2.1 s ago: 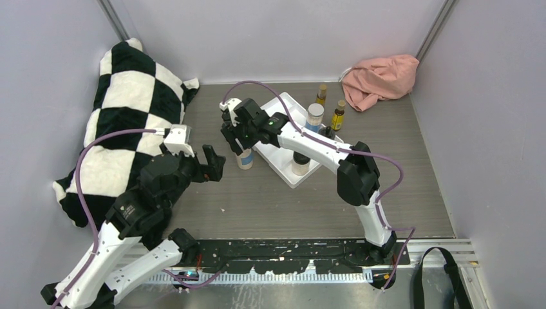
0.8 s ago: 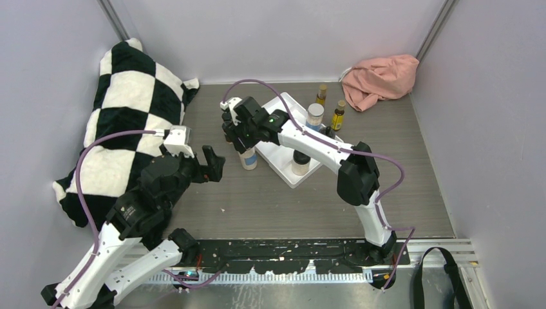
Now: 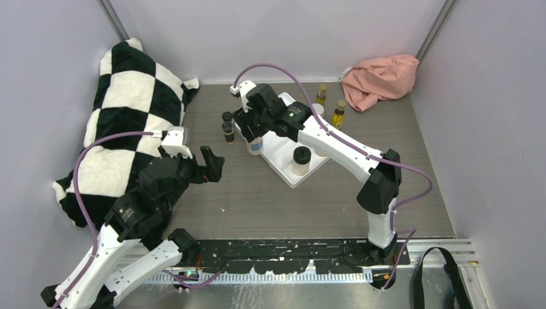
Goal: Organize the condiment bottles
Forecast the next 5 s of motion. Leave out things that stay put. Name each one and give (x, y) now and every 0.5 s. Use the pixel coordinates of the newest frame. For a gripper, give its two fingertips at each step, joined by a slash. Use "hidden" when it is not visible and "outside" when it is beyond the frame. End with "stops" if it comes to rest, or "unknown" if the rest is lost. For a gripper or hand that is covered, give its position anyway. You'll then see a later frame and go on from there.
spice jar with blue label and silver lid: (253, 138) (272, 131) (285, 134) (287, 136) (288, 136) (289, 138) stops
robot's right gripper: (245, 133)/(258, 122) (262, 126)/(276, 117) (274, 129)/(289, 121) (278, 130)/(293, 123) (280, 130)/(294, 124) (280, 131)/(294, 125) (280, 134)/(293, 128) (279, 134)/(293, 128) (276, 135)/(293, 129) (272, 123)/(289, 115) (289, 94)/(310, 90)

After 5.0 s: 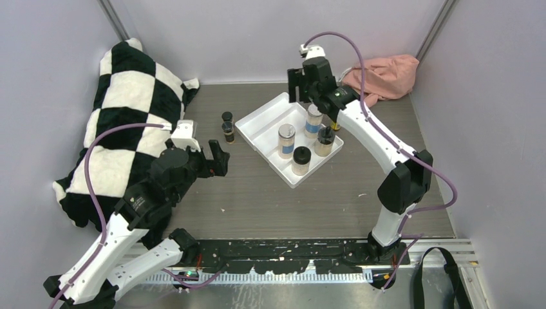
small oil bottle with yellow label: (339, 115) (339, 115) (339, 115) (339, 115) (339, 115) (341, 115) (341, 111) (341, 104) (338, 97) (335, 93) (330, 91)
robot's right gripper: (294, 92)/(315, 89) (327, 93)/(347, 95) (333, 103)/(350, 106) (339, 106)/(347, 108) (340, 106)/(346, 107) (340, 105)/(347, 106) (341, 100)/(348, 101) (340, 95)/(347, 96) (338, 87)/(345, 87) (334, 83)/(341, 83) (329, 80)/(337, 80)

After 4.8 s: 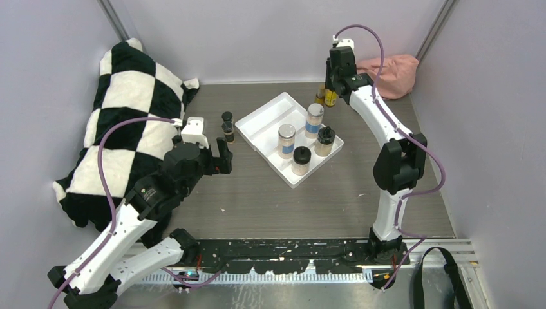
small oil bottle with yellow label: (332, 91) (327, 89) (319, 88) (312, 90) (303, 97) (294, 104) (292, 108) stops
robot's right gripper: (331, 82)/(338, 82) (325, 80)/(332, 80) (320, 80)/(328, 79) (307, 79)/(314, 78) (298, 82)/(305, 80) (290, 96)/(297, 94) (288, 99)/(295, 97) (290, 103)/(296, 102) stops

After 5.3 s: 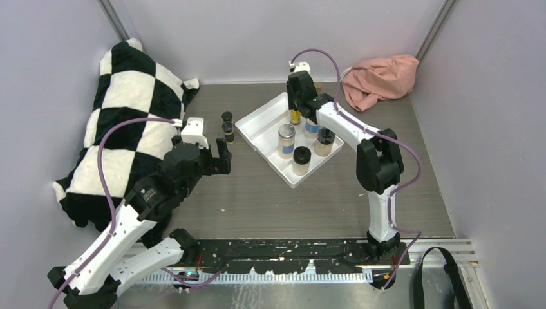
small amber bottle with tan cap: (317, 96) (317, 96) hidden (317, 96) (317, 96) (317, 96) (317, 96) (317, 96) (317, 96) (318, 90) (313, 79)
robot's right gripper: (292, 102)/(300, 101) (287, 109)/(302, 106) (287, 89)/(303, 87) (311, 62)/(328, 64) (311, 80)/(327, 82) (311, 87)/(326, 89) (313, 89)/(324, 90) (314, 90)/(321, 91) (315, 91)/(322, 91) (316, 84)/(324, 84) (314, 72)/(322, 71)

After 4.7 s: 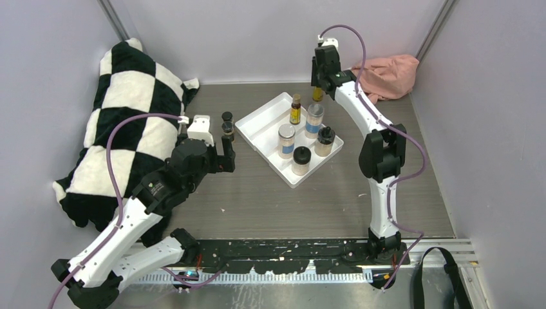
small amber bottle with tan cap: (318, 87) (310, 75) (296, 69) (277, 84) (271, 110) (269, 123) (266, 124) (266, 126) (268, 128) stops
robot's right gripper: (316, 79)/(324, 79) (312, 66)/(321, 65) (295, 61)/(304, 58) (270, 78)/(279, 75) (265, 109)/(273, 105) (264, 120)/(272, 117) (261, 120)/(269, 116) (262, 121)/(270, 118) (265, 124)/(273, 121) stops

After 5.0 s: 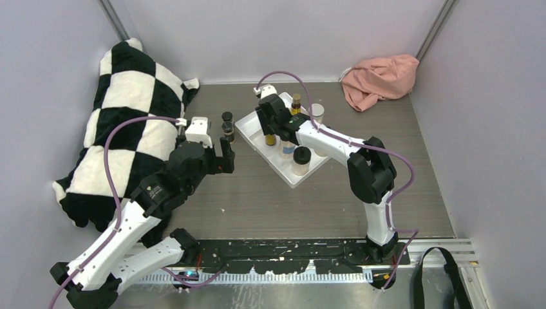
robot's left gripper: (206, 151)/(233, 152) (206, 151)/(233, 152) (206, 151)/(233, 152) (206, 151)/(233, 152) (205, 151)/(233, 152) (201, 145)/(229, 146) (197, 139)/(226, 141) (195, 137)/(225, 139) (198, 134)/(227, 135) (207, 112)/(238, 111) (208, 103)/(234, 98)
robot's right gripper: (266, 125)/(273, 123) (265, 126)/(275, 122) (263, 126)/(277, 121) (260, 121)/(275, 115) (255, 109)/(269, 103) (244, 106)/(258, 99) (237, 117)/(251, 109) (232, 125)/(246, 116) (232, 123)/(246, 113) (285, 66)/(304, 63) (319, 59)/(340, 59)

